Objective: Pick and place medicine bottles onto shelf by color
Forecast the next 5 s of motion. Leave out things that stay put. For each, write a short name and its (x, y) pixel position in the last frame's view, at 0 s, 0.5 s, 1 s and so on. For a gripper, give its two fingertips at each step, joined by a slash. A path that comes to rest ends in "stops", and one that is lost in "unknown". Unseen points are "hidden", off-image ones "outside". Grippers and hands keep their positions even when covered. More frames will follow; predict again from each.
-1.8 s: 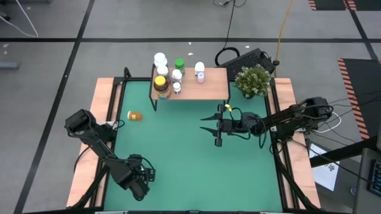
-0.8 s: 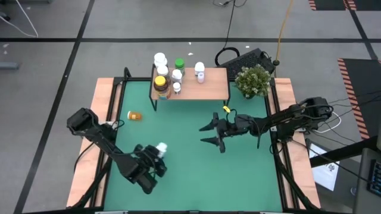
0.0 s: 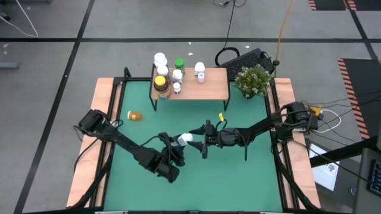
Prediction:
white medicine bottle: (184, 140) (186, 139) (191, 120) (196, 102) (201, 87) (200, 87) (200, 87) (200, 86) (199, 83) stops
robot's left gripper: (181, 135)/(186, 142) (183, 134)/(188, 142) (176, 138)/(182, 153) (161, 131)/(169, 145) (161, 130)/(169, 143) (161, 130)/(169, 143) (161, 130)/(169, 143) (160, 132)/(168, 145) (160, 131)/(168, 145) (158, 130)/(167, 143) (140, 121)/(153, 131)
robot's right gripper: (187, 142)/(189, 133) (187, 139)/(188, 133) (186, 133)/(187, 125) (198, 92)/(198, 84) (198, 90)/(197, 83) (198, 91)/(197, 82) (198, 87)/(197, 77) (205, 95)/(205, 87) (201, 94)/(201, 90) (201, 88)/(202, 83) (196, 106)/(196, 101)

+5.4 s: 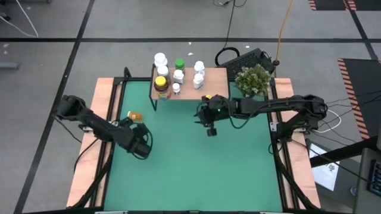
robot's left gripper: (133, 123)/(141, 135) (132, 118)/(139, 130) (130, 113)/(139, 123) (130, 114)/(140, 124) (132, 117)/(141, 127) (136, 121)/(143, 132) (146, 116)/(148, 130) (142, 110)/(145, 123) (141, 110)/(147, 122) (132, 116)/(144, 123) (128, 111)/(140, 117)
robot's right gripper: (195, 121)/(194, 116) (197, 127)/(196, 122) (198, 128)/(197, 123) (198, 128)/(197, 123) (198, 128)/(197, 123) (198, 128)/(197, 123) (198, 128)/(197, 123) (199, 129)/(198, 124) stops

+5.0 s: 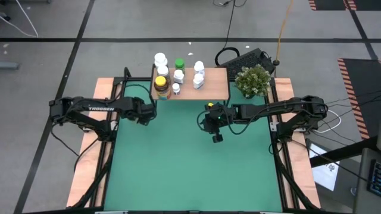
robot's left gripper: (128, 111)/(140, 117) (124, 115)/(137, 119) (126, 113)/(138, 118) (132, 118)/(137, 121) (141, 129)/(145, 132) (133, 110)/(142, 116) (131, 108)/(142, 114) (134, 116)/(142, 120) (138, 122)/(144, 126) (166, 138)/(168, 145) (174, 140)/(175, 149)
robot's right gripper: (201, 129)/(200, 125) (202, 130)/(201, 125) (202, 130)/(201, 125) (202, 130)/(201, 125) (202, 130)/(201, 125) (201, 129)/(200, 125) (201, 129)/(200, 125) (201, 129)/(200, 125) (196, 130)/(196, 125) (192, 144)/(190, 134) (179, 150)/(177, 138)

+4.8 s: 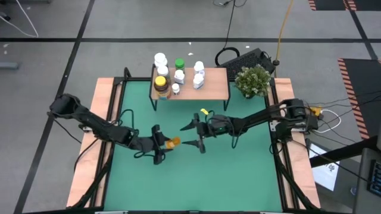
amber bottle with white cap: (172, 143) (173, 144) (174, 144) (175, 144) (176, 143) (181, 141) (185, 139) (186, 141) (187, 142) (188, 142) (186, 139)
robot's left gripper: (172, 141)/(173, 149) (174, 141)/(175, 150) (175, 142)/(176, 150) (176, 142)/(177, 150) (176, 144)/(177, 154) (176, 145)/(176, 160) (182, 140)/(183, 155) (187, 137)/(189, 149) (187, 141)/(189, 148) (190, 136)/(192, 143) (180, 125)/(183, 132)
robot's right gripper: (183, 143)/(181, 131) (179, 149)/(176, 138) (178, 147)/(176, 136) (178, 145)/(176, 138) (180, 141)/(179, 135) (186, 138)/(183, 133) (192, 138)/(188, 134) stops

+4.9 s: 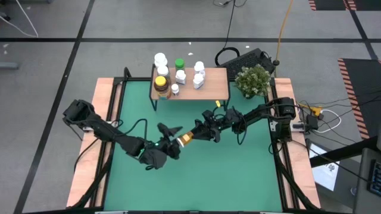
amber bottle with white cap: (185, 139) (188, 141) (190, 146) (189, 142) (194, 135) (202, 131) (203, 129) (202, 129) (201, 130) (198, 133) (197, 137)
robot's left gripper: (184, 127)/(186, 134) (182, 131)/(184, 142) (189, 137)/(190, 147) (190, 133)/(190, 143) (178, 125)/(180, 132) (190, 127)/(193, 135) (200, 127)/(205, 134) (202, 128)/(207, 134) (203, 128)/(206, 132) (200, 125)/(203, 132) (199, 135)/(199, 142)
robot's right gripper: (192, 138)/(188, 135) (192, 136)/(188, 134) (193, 140)/(189, 137) (192, 136)/(188, 134) (199, 134)/(195, 128) (204, 134)/(204, 127) (205, 134)/(205, 133) (203, 135)/(202, 137) (202, 136)/(202, 137) (202, 142)/(204, 131) (206, 144)/(204, 132)

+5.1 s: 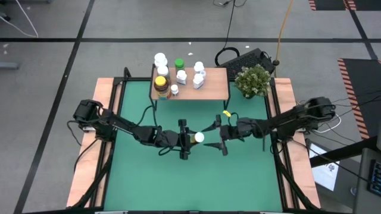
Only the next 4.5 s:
amber bottle with white cap: (197, 138) (197, 137) (199, 133) (201, 96) (201, 92) stops
robot's left gripper: (199, 134)/(200, 142) (199, 132)/(200, 140) (196, 127)/(199, 137) (186, 118)/(192, 129) (188, 120)/(193, 130) (189, 119)/(194, 130) (186, 117)/(191, 128) (169, 125)/(171, 132) (155, 119)/(155, 119) (149, 116)/(149, 117)
robot's right gripper: (204, 144)/(202, 132) (195, 143)/(195, 131) (196, 137)/(196, 128) (196, 100)/(198, 91) (197, 89)/(201, 82) (196, 90)/(199, 82) (198, 93)/(202, 82) (222, 132)/(221, 118) (242, 130)/(241, 126) (247, 124)/(247, 124)

